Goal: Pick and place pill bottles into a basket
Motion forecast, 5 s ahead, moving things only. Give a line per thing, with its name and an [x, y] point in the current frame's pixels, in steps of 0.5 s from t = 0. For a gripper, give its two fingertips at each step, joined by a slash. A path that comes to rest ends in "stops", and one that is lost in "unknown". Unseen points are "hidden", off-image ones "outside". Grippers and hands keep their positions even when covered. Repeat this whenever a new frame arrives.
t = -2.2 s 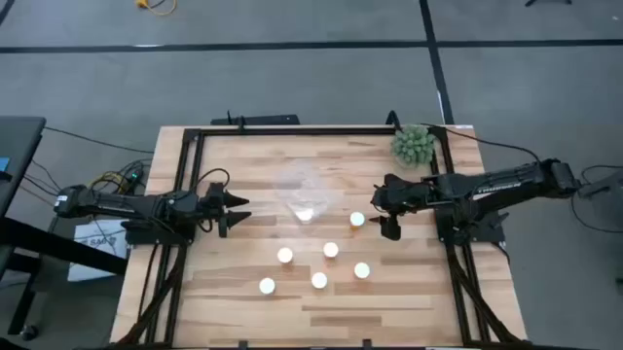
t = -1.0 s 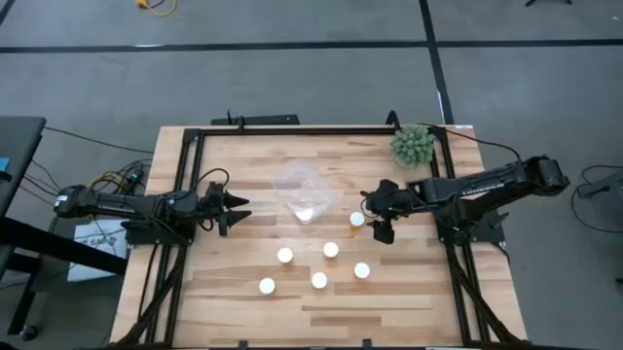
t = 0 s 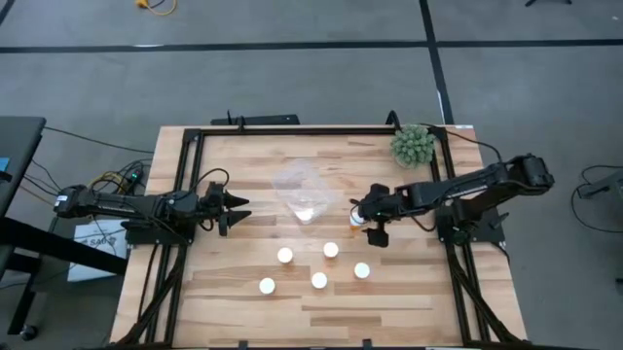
orange pill bottle with white cap: [356, 221] [356, 221] [356, 221] [356, 221] [356, 221] [356, 221] [356, 221] [356, 221] [352, 215] [343, 200] [335, 182]
robot's right gripper: [362, 230]/[363, 209] [358, 232]/[358, 212] [357, 231]/[356, 211] [357, 231]/[356, 211] [356, 230]/[356, 211] [356, 229]/[356, 212] [356, 229]/[356, 212] [356, 227]/[356, 214] [350, 224]/[350, 211] [341, 207]/[341, 193] [332, 183]/[333, 169]

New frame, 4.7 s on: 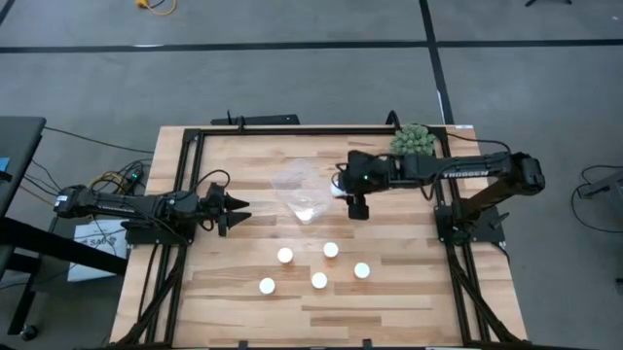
orange pill bottle with white cap: [339, 192] [332, 175] [304, 188] [303, 204] [303, 207] stops
robot's right gripper: [336, 196]/[336, 183] [329, 181]/[329, 168] [304, 194]/[302, 182] [303, 211]/[300, 199] [304, 214]/[301, 202] [305, 213]/[303, 201] [305, 211]/[304, 199] [305, 214]/[305, 201] stops

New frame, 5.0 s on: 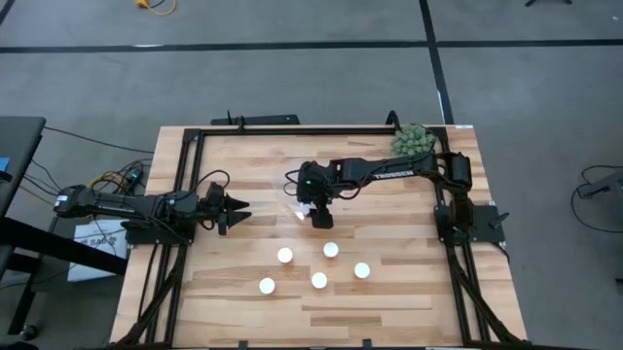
robot's right gripper: [308, 216]/[306, 204] [309, 217]/[307, 203] [309, 203]/[308, 188] [337, 201]/[337, 186] [363, 217]/[369, 202] [379, 260]/[383, 246] [378, 271]/[382, 256] [369, 281]/[374, 267] [370, 281]/[375, 267] [377, 278]/[379, 262] [374, 273]/[376, 257]

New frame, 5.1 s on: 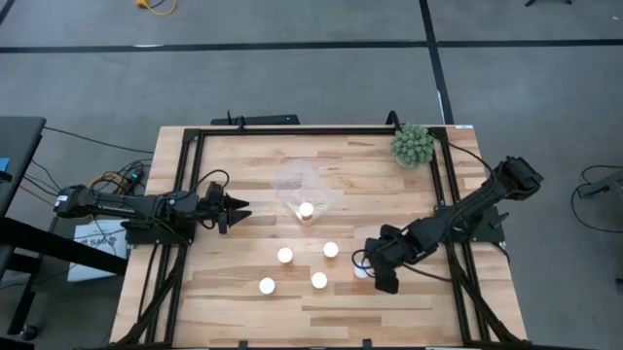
robot's right gripper: [375, 273]/[377, 257] [373, 271]/[375, 255] [381, 276]/[382, 260] [386, 273]/[382, 256] [381, 268]/[380, 252] [375, 276]/[373, 255] [370, 278]/[367, 257] [366, 280]/[360, 258] [364, 279]/[359, 259] [362, 275]/[359, 258] [360, 269]/[357, 255]

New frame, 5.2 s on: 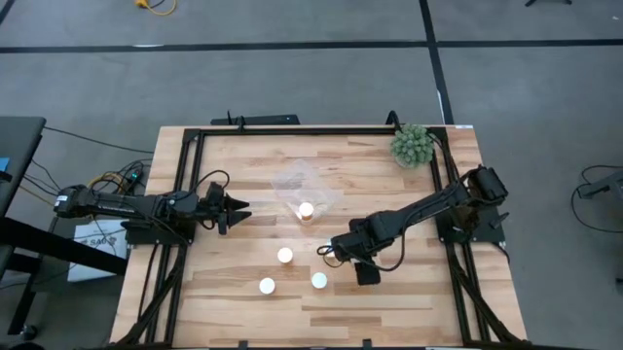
orange pill bottle with white cap: [353, 260] [345, 239] [337, 194] [328, 181] [320, 185] [318, 190] [318, 195] [318, 198] [319, 198] [319, 200] [320, 204]
robot's right gripper: [359, 266]/[357, 252] [352, 246]/[350, 231] [340, 201]/[339, 187] [331, 190]/[330, 177] [324, 195]/[321, 183] [321, 203]/[317, 191] [321, 207]/[317, 195] [321, 207]/[317, 195] [321, 206]/[317, 193] [323, 199]/[321, 184] [334, 215]/[332, 202]

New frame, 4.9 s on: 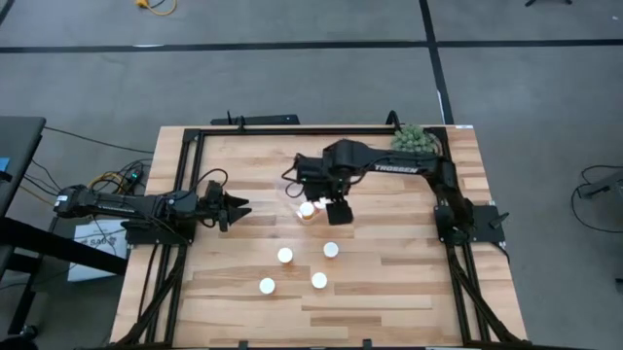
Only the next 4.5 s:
robot's right gripper: [334, 210]/[331, 197] [335, 236]/[333, 223] [350, 235]/[348, 224] [346, 229]/[346, 220] [347, 236]/[346, 220] [344, 252]/[343, 234] [339, 258]/[339, 241] [331, 259]/[331, 242] [331, 258]/[330, 241] [328, 251]/[328, 238]

